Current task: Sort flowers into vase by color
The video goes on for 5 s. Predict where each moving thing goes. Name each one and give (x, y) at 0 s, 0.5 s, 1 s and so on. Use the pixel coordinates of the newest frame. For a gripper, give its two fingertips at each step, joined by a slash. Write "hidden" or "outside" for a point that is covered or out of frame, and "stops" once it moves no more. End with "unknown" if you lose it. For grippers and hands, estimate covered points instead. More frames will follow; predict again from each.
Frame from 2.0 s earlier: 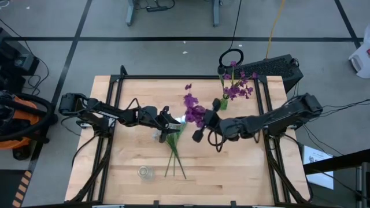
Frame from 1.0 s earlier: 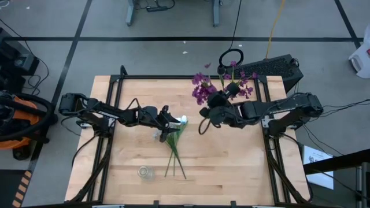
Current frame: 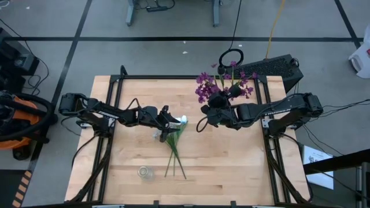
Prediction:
purple flower sprig: (209, 88) (211, 87) (213, 86) (215, 85) (216, 85) (216, 86) (216, 86) (217, 87) stops
robot's right gripper: (214, 86)/(214, 86) (215, 86)/(216, 86) (218, 87)/(218, 87) (219, 85)/(219, 84) (218, 85)/(219, 85) (217, 87)/(219, 86) (218, 87)/(220, 86) (219, 88)/(221, 87) (218, 89)/(220, 88) (217, 90)/(222, 87) (216, 91)/(224, 87)

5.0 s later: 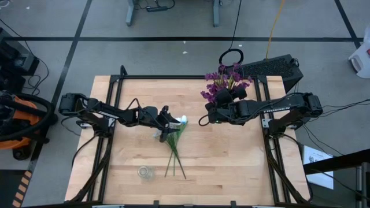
robot's right gripper: (216, 91)/(224, 87) (218, 95)/(224, 91) (217, 100)/(223, 96) (215, 115)/(221, 109) (211, 114)/(218, 109) (209, 105)/(213, 103) (214, 99)/(217, 97) (223, 96)/(227, 93) (218, 98)/(225, 94) (218, 95)/(221, 94) (220, 93)/(220, 93)

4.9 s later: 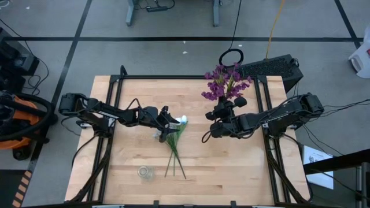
robot's left gripper: (180, 123)/(179, 130) (180, 123)/(179, 130) (180, 123)/(179, 130) (180, 123)/(179, 130) (180, 123)/(179, 131) (180, 123)/(179, 131) (180, 123)/(179, 131) (179, 123)/(179, 131) (180, 122)/(179, 130) (183, 121)/(184, 129) (184, 133)/(185, 142)
robot's right gripper: (220, 93)/(220, 93) (220, 93)/(220, 93) (220, 94)/(220, 94) (221, 93)/(221, 93) (221, 94)/(221, 94) (222, 97)/(222, 97) (220, 99)/(223, 98) (220, 113)/(226, 107) (226, 127)/(231, 120) (223, 140)/(227, 133) (213, 152)/(217, 145)

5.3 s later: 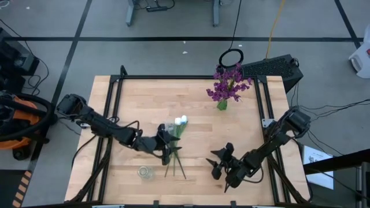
white blossom sprig: (171, 143) (171, 143) (171, 143) (171, 143) (171, 143) (171, 143) (171, 143) (172, 142) (174, 142) (182, 140) (191, 138)
robot's left gripper: (180, 139)/(182, 148) (178, 145)/(180, 150) (183, 149)/(183, 149) (176, 146)/(179, 150) (170, 139)/(177, 143) (170, 143)/(177, 146) (169, 143)/(175, 145) (173, 143)/(173, 143) (175, 143)/(176, 143) (180, 141)/(180, 141) (189, 140)/(189, 140)
robot's right gripper: (207, 158)/(211, 151) (200, 167)/(203, 159) (201, 172)/(203, 164) (202, 174)/(204, 166) stops

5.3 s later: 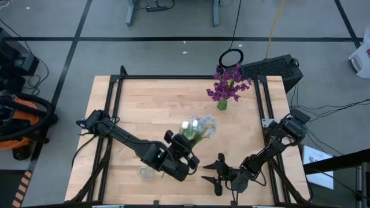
white blossom sprig: (196, 136) (205, 149) (215, 162) (219, 169) (220, 172) (215, 173) (210, 173) (203, 171) (197, 168) stops
robot's left gripper: (195, 140)/(195, 140) (208, 163)/(208, 164) (210, 170)/(210, 171) (211, 174)/(211, 174) (211, 174)/(211, 175) (200, 181)/(200, 181) (189, 180)/(191, 188) (189, 176)/(195, 190) (197, 172)/(202, 187) (197, 170)/(202, 185) (200, 171)/(205, 186)
robot's right gripper: (202, 176)/(203, 168) (197, 185)/(196, 175) (193, 189)/(193, 177) (193, 187)/(192, 180) (192, 185)/(192, 185) (192, 182)/(192, 182) (195, 180)/(195, 180) (199, 178)/(199, 178) (203, 182)/(203, 182) (209, 182)/(209, 182) (209, 182)/(209, 182)

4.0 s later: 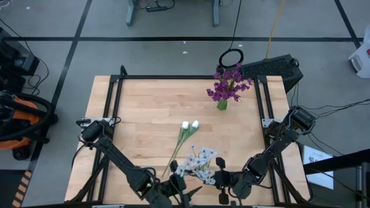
white blossom sprig: (197, 168) (198, 168) (198, 168) (199, 169) (200, 170) (197, 167) (186, 161) (158, 159) (138, 159) (130, 158) (129, 154)
robot's left gripper: (197, 172)/(202, 187) (197, 170)/(202, 185) (200, 171)/(205, 186) (202, 170)/(206, 182) (204, 176)/(205, 177) (204, 176)/(205, 177) (191, 164)/(191, 165) (166, 162)/(166, 163) (149, 171)/(149, 172) (139, 164)/(140, 164) (138, 160)/(138, 161)
robot's right gripper: (203, 182)/(203, 182) (209, 182)/(209, 182) (209, 182)/(209, 182) (209, 182)/(209, 182) (209, 182)/(209, 182) (209, 180)/(209, 178) (209, 184)/(209, 174) stops

